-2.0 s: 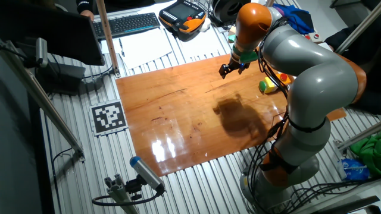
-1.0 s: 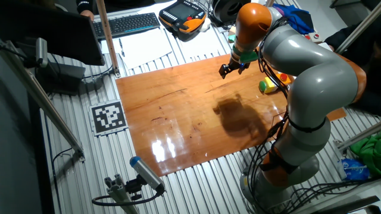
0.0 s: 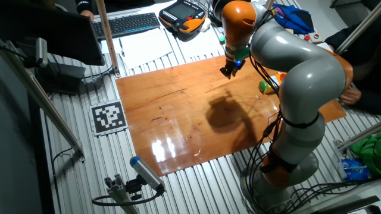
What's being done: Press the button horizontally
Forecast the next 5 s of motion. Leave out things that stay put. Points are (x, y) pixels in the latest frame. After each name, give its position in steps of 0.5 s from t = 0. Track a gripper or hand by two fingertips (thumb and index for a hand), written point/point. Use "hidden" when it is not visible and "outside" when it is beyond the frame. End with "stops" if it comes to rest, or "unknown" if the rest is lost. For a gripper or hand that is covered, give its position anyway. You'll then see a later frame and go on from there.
human hand on the right: (342, 93)/(339, 97) (343, 92)/(340, 96) (344, 91)/(341, 96) (346, 91)/(344, 96) (348, 92)/(345, 98) (348, 90)/(345, 95) (349, 87)/(345, 92) (350, 85)/(346, 90) (352, 85)/(348, 90) stops
gripper: (228, 78)/(232, 76) (230, 77)/(230, 77) (230, 77)/(230, 77) (230, 77)/(230, 77) (230, 77)/(230, 77) (230, 78)/(230, 78) (232, 79)/(232, 79) (236, 81)/(236, 81) (242, 83)/(242, 83) (249, 83)/(249, 83) (249, 83)/(249, 83)

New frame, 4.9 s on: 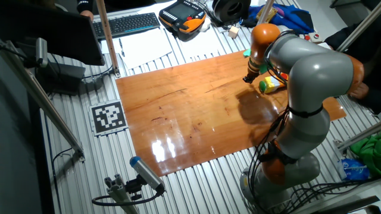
gripper: (249, 83)/(249, 83) (249, 83)/(249, 83) (249, 83)/(249, 83) (252, 84)/(252, 84) (255, 87)/(255, 87) (257, 88)/(257, 88) (258, 88)/(258, 88) (260, 87)/(260, 87) (258, 87)/(258, 87) (252, 86)/(252, 86) (246, 86)/(246, 86)

